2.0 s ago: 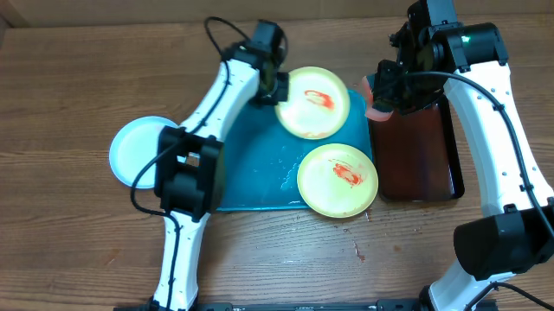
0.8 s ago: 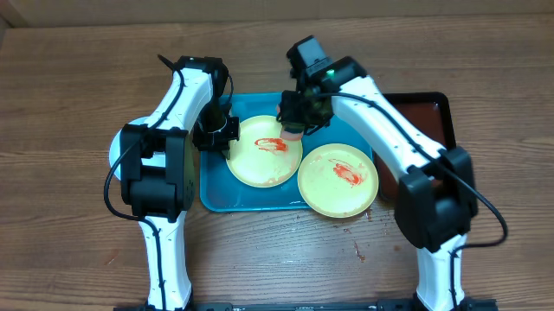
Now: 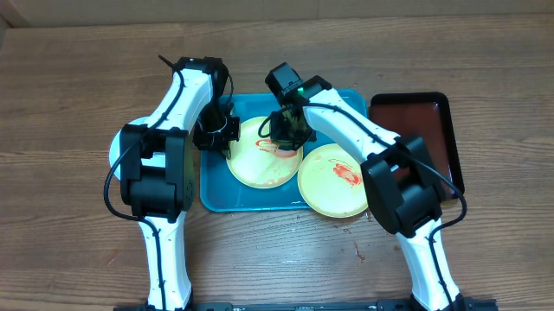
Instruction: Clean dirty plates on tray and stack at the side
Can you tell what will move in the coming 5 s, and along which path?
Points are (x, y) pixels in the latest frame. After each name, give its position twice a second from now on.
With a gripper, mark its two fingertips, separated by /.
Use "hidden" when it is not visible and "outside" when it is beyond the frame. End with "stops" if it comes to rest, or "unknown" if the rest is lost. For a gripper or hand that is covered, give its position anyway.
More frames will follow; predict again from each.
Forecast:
yellow plate with red smear: (264, 152) (265, 152) (271, 152) (269, 144) (261, 137) (254, 141) (251, 142) (250, 140) (251, 143) (254, 138) (249, 138)
yellow plate with red smear: (338, 181) (338, 181) (338, 188) (338, 193) stops
pink sponge with dark scouring side: (287, 141) (270, 145) (271, 154) (275, 149) (279, 136) (273, 139) (267, 142) (267, 137) (271, 142) (274, 132) (258, 134)
robot's left gripper: (229, 157)/(229, 157) (230, 156)/(230, 156) (235, 154)/(235, 154) (237, 148)/(237, 148) (223, 146)/(223, 146) (218, 147)/(219, 147) stops
robot's right gripper: (286, 142)/(286, 142) (266, 141)/(266, 141) (271, 163)/(271, 163) (281, 149)/(281, 149) (286, 133)/(286, 133) (268, 137)/(268, 137) (279, 145)/(279, 145) (272, 130)/(272, 130) (273, 144)/(273, 144) (287, 128)/(287, 128) (255, 130)/(255, 130)

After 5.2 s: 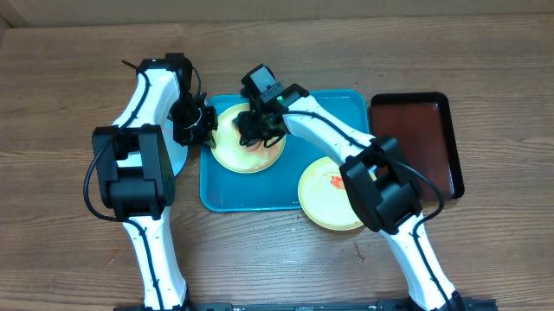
yellow plate with red smear: (248, 138) (249, 137) (251, 136) (251, 137) (250, 138) (248, 132) (238, 111) (237, 129) (223, 109) (215, 91) (210, 83)
pink sponge with dark scouring side: (251, 135) (257, 130) (264, 126) (260, 128) (247, 142) (261, 140) (311, 93) (351, 93) stops
robot's left gripper: (214, 146)/(215, 146) (215, 146)/(215, 146) (217, 146)/(218, 146) (217, 146)/(218, 146) (217, 146)/(217, 146) (217, 146)/(217, 146) (199, 116)/(199, 116) (200, 123)/(200, 123) (196, 110)/(196, 110) (186, 107)/(187, 107) (178, 103)/(178, 103)
robot's right gripper: (245, 139)/(245, 139) (240, 164)/(240, 164) (283, 140)/(283, 140) (255, 126)/(255, 126) (240, 150)/(240, 150) (260, 156)/(260, 156) (313, 98)/(313, 98) (351, 95)/(351, 95) stops

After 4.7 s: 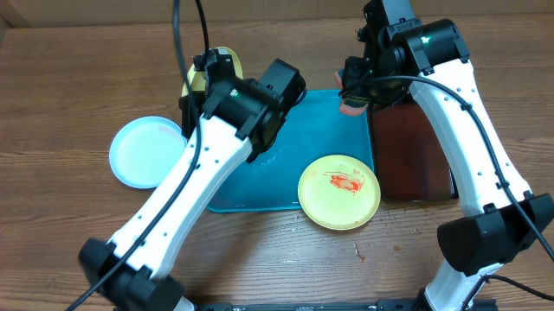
yellow plate with red smear: (212, 85) (209, 82) (206, 79) (188, 111) (173, 126) (159, 142) (150, 151) stops
yellow plate with red smear: (338, 193) (338, 193) (338, 193) (338, 193) (338, 193) (338, 193) (338, 193) (338, 193) (342, 194) (332, 187) (308, 171)
robot's left gripper: (181, 104)/(181, 104) (177, 104)/(177, 104) (169, 111)/(169, 111) (140, 126)/(141, 126) (109, 169)/(109, 169) (112, 185)/(129, 165) (162, 149)/(183, 137) (272, 165)/(296, 165) (302, 185)/(312, 186) (303, 185)/(303, 185) (260, 150)/(260, 150)

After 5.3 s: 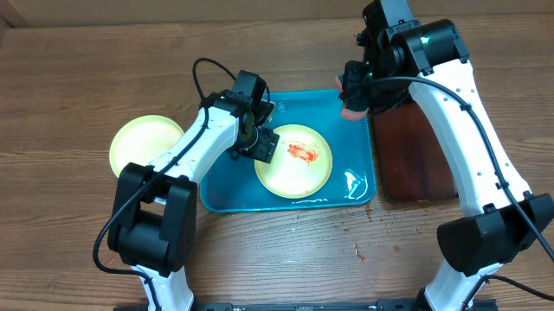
pink sponge with dark scouring side: (351, 98) (350, 97) (350, 97) (350, 97) (347, 98) (326, 113) (315, 138) (308, 151) (299, 165) (302, 167) (298, 154)
robot's left gripper: (244, 148)/(272, 155) (240, 174)/(270, 170) (260, 181)/(268, 180) (238, 156)/(254, 153) (251, 172)/(263, 170) (257, 169)/(257, 169) (255, 167)/(255, 167) (256, 168)/(257, 168) (259, 169)/(259, 169) (256, 165)/(256, 165) (252, 164)/(252, 164)
robot's right gripper: (352, 100)/(352, 100) (351, 99)/(351, 99) (351, 99)/(351, 99) (351, 99)/(351, 99) (347, 101)/(347, 101) (325, 115)/(325, 115) (313, 141)/(313, 141) (310, 153)/(310, 153) (279, 177)/(279, 177) (314, 167)/(314, 167) (301, 145)/(301, 145)

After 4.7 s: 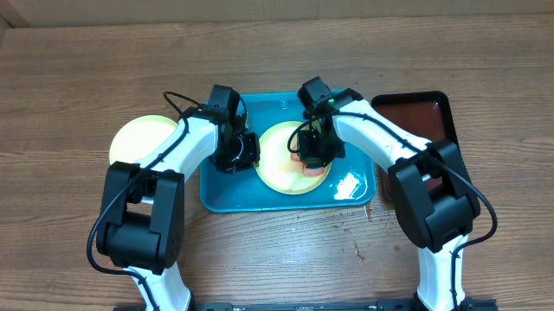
yellow plate with red smear: (293, 158) (285, 149) (284, 149) (286, 152) (287, 155) (287, 157) (287, 159) (292, 161) (295, 166) stops
pink sponge with dark scouring side: (310, 160) (287, 150) (274, 159) (297, 167) (302, 139) (289, 145) (276, 151) (297, 150) (318, 158) (298, 170) (271, 175)
robot's right gripper: (312, 161)/(313, 161) (286, 144)/(286, 144) (271, 162)/(271, 162) (303, 168)/(303, 168) (305, 140)/(305, 140) (284, 142)/(284, 142) (261, 157)/(261, 157) (304, 148)/(304, 148) (324, 163)/(325, 163) (297, 179)/(297, 179) (266, 177)/(266, 177)

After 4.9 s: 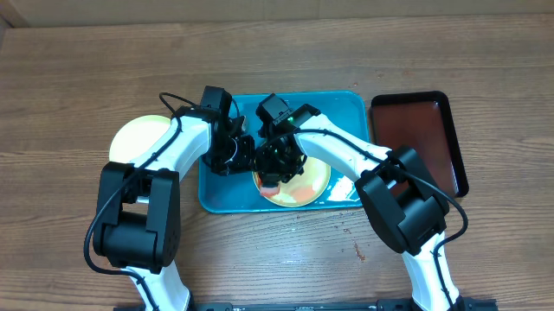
yellow plate with red smear: (292, 170) (293, 160) (297, 162) (297, 167) (294, 170) (289, 170) (289, 169) (291, 167) (300, 168) (279, 143) (257, 131)
pink sponge with dark scouring side: (270, 179) (277, 160) (312, 153) (320, 164) (307, 170) (282, 170) (281, 157) (338, 117) (340, 123) (342, 127) (334, 153)
robot's left gripper: (254, 169)/(254, 169) (255, 168)/(255, 168) (258, 169)/(258, 169) (259, 168)/(259, 168) (254, 167)/(255, 167) (252, 167)/(252, 167) (253, 166)/(253, 166) (252, 162)/(263, 162) (264, 164)/(264, 164) (242, 144)/(242, 144) (218, 119)/(219, 119)
robot's right gripper: (266, 179)/(266, 179) (280, 158)/(280, 158) (318, 154)/(318, 154) (331, 171)/(331, 171) (302, 176)/(302, 176) (275, 171)/(275, 171) (275, 161)/(275, 161) (337, 119)/(338, 119) (339, 125)/(342, 126) (340, 128)/(344, 129) (341, 128)/(345, 129)

